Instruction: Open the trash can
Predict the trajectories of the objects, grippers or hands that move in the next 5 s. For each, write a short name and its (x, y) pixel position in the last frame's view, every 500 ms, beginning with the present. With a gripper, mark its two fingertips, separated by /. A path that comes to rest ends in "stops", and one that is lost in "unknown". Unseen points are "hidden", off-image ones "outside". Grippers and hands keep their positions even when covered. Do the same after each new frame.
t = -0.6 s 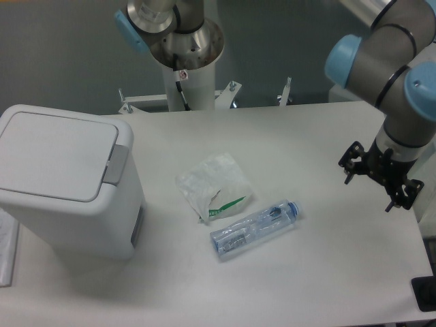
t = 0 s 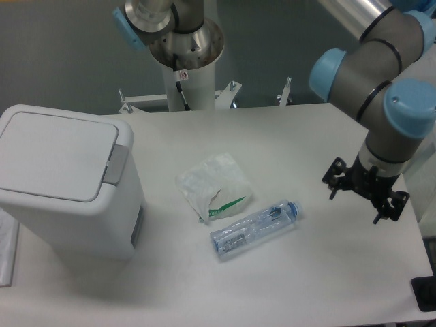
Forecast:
white trash can lid: (56, 155) (56, 155) (56, 155) (56, 155) (56, 155) (56, 155) (56, 155) (56, 155) (56, 155) (15, 135) (7, 144)
gripper: (367, 227)/(326, 205) (327, 245)/(281, 233) (272, 254)/(226, 238) (218, 223)/(169, 206) (180, 210)/(130, 192) (164, 205)/(114, 187) (152, 197)/(103, 179) (150, 198)/(102, 179) (152, 198)/(105, 180) (162, 199)/(115, 183) (162, 200)/(113, 184)

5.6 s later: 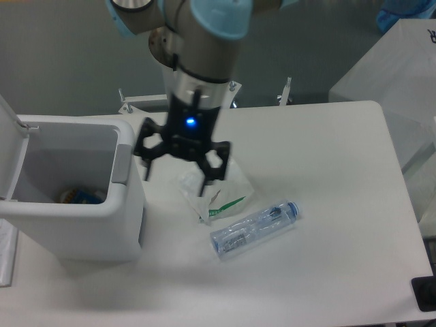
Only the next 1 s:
gripper: (190, 205)/(140, 192) (292, 210)/(243, 200) (353, 230)/(309, 214)

